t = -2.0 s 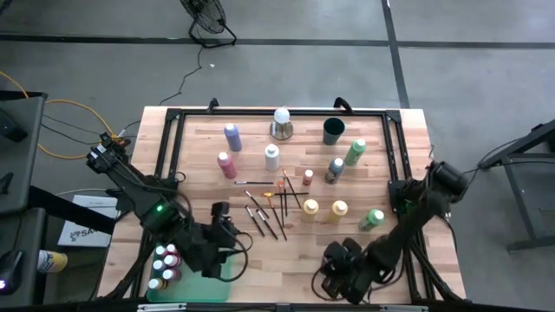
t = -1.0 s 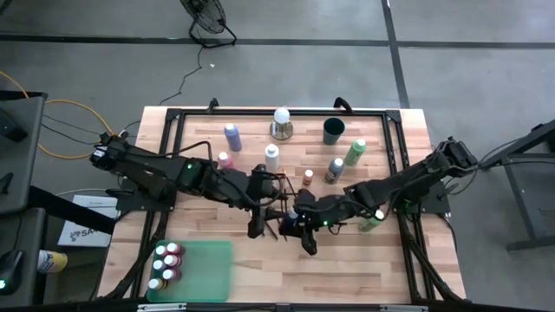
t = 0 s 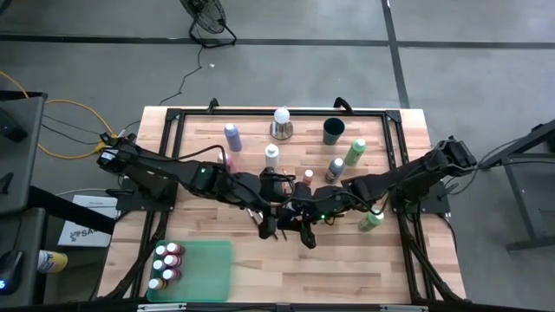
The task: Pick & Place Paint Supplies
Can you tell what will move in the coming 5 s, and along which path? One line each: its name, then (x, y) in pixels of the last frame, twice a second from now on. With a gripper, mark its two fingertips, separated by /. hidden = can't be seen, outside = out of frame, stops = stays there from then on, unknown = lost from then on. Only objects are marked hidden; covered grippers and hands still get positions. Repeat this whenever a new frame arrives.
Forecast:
dark blue paint bottle: (288, 212) (281, 216) (276, 220) (261, 232) (240, 249) (208, 275) (191, 284) hidden hidden hidden hidden
robot's left gripper: (295, 206)/(296, 214) (279, 210)/(279, 217) (268, 221)/(268, 228) (266, 223)/(266, 230) (232, 243)/(231, 251) (197, 273)/(197, 282) (180, 283)/(177, 291) (175, 283)/(171, 291) (169, 285)/(166, 293) (169, 281)/(165, 289) (170, 278)/(164, 290)
robot's right gripper: (278, 227)/(278, 220) (278, 227)/(278, 220) (280, 230)/(279, 223) (284, 243)/(281, 230) (298, 231)/(296, 217) (298, 223)/(297, 210) (297, 222)/(297, 208) (295, 218)/(296, 205) stops

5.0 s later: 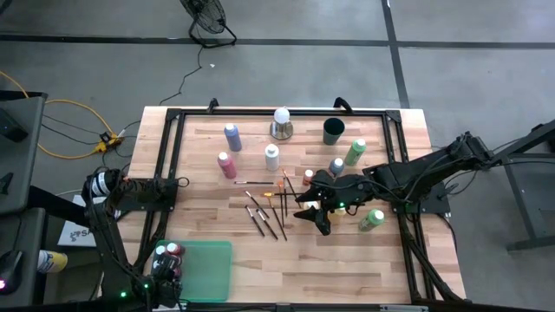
robot's left gripper: (170, 278)/(164, 290) (166, 279)/(158, 294) (166, 273)/(159, 289) (189, 255)/(187, 271) (223, 230)/(225, 246) (233, 219)/(237, 234) stops
robot's right gripper: (294, 214)/(296, 201) (294, 214)/(296, 202) (294, 216)/(296, 203) (293, 204)/(296, 193) (303, 187)/(307, 175) (311, 180)/(311, 166) (315, 182)/(316, 170) (311, 182)/(312, 170) (308, 186)/(309, 174) (304, 185)/(305, 174) (304, 184)/(305, 177)

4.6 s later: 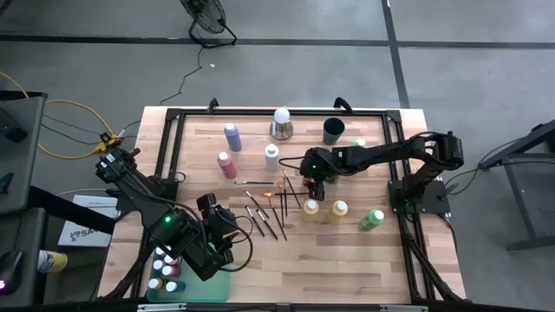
red-orange paint bottle: (307, 178) (301, 177) (296, 179) (291, 190) (287, 200) (286, 205) (299, 194) (300, 196) (301, 196) (299, 195) (294, 199)
robot's left gripper: (233, 217)/(237, 232) (233, 216)/(237, 231) (252, 197)/(257, 211) (276, 195)/(279, 211) (284, 202)/(286, 218) (284, 207)/(285, 215) (291, 203)/(292, 211) (302, 197)/(303, 206) (309, 194)/(309, 203) (306, 187)/(307, 207) (281, 170)/(283, 190)
robot's right gripper: (304, 185)/(306, 174) (303, 182)/(304, 176) (291, 185)/(291, 178) (289, 200)/(287, 191) (285, 209)/(283, 199) (284, 208)/(282, 198) (297, 199)/(296, 189) (291, 206)/(289, 195) (290, 204)/(287, 191) (289, 203)/(286, 193) (296, 204)/(294, 194)

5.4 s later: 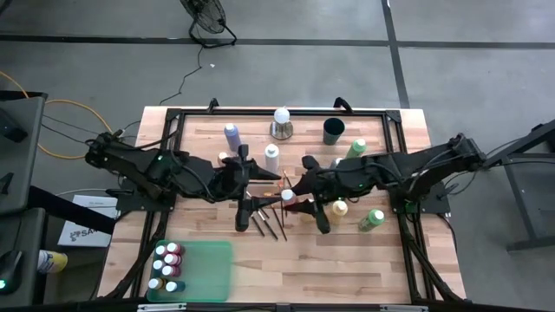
red-orange paint bottle: (290, 201) (276, 211) (274, 217) (263, 229) (244, 244) (225, 260) hidden hidden hidden hidden hidden
robot's left gripper: (282, 178)/(283, 197) (278, 199)/(277, 217) (277, 209)/(276, 224) (275, 214)/(275, 222) (268, 217)/(268, 226) (228, 247)/(228, 256) (199, 271)/(199, 279) (187, 278)/(184, 286) (181, 280)/(177, 287) (176, 284)/(172, 291) (176, 282)/(170, 294)
robot's right gripper: (284, 208)/(283, 199) (274, 220)/(272, 212) (271, 226)/(270, 218) (272, 227)/(271, 219) (282, 240)/(280, 222) (290, 230)/(289, 211) (288, 223)/(289, 204) (287, 220)/(289, 202) (286, 217)/(289, 199) stops

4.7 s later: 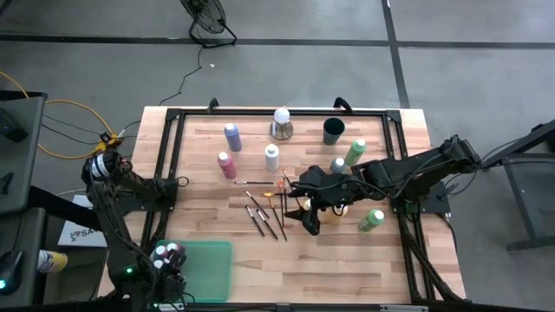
robot's left gripper: (176, 284)/(171, 292) (176, 282)/(169, 295) (177, 274)/(170, 288) (193, 255)/(190, 270) (206, 240)/(205, 255) (214, 230)/(214, 244) stops
robot's right gripper: (285, 214)/(289, 197) (285, 214)/(289, 197) (293, 206)/(298, 190) (344, 207)/(354, 194) (368, 229)/(382, 221) (370, 253)/(386, 245) (360, 247)/(376, 243) (352, 238)/(368, 235) (358, 231)/(374, 230) (360, 222)/(377, 222) (360, 218)/(371, 218)

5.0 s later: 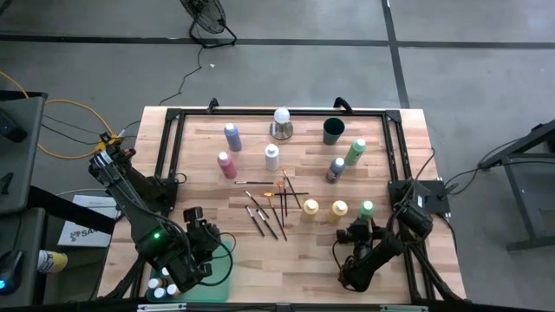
green paint bottle: (365, 214) (363, 213) (357, 195) (352, 185) (355, 185) (356, 185) (351, 185) (358, 185) (364, 189) (353, 189) (335, 188)
robot's left gripper: (215, 232)/(217, 246) (215, 232)/(217, 246) (215, 232)/(217, 246) (215, 232)/(217, 246) (215, 232)/(217, 246) (215, 232)/(217, 246) (215, 232)/(218, 246) (215, 232)/(218, 246) (216, 232)/(218, 245) (225, 231)/(228, 245) (269, 212)/(270, 227)
robot's right gripper: (360, 218)/(371, 218) (363, 218)/(371, 217) (362, 220)/(366, 219) (366, 218)/(369, 218) (372, 190)/(383, 190) (360, 186)/(379, 189) (350, 186)/(368, 189) (350, 191)/(367, 193) (359, 198)/(368, 198) (356, 190)/(365, 189) (331, 192)/(335, 185)

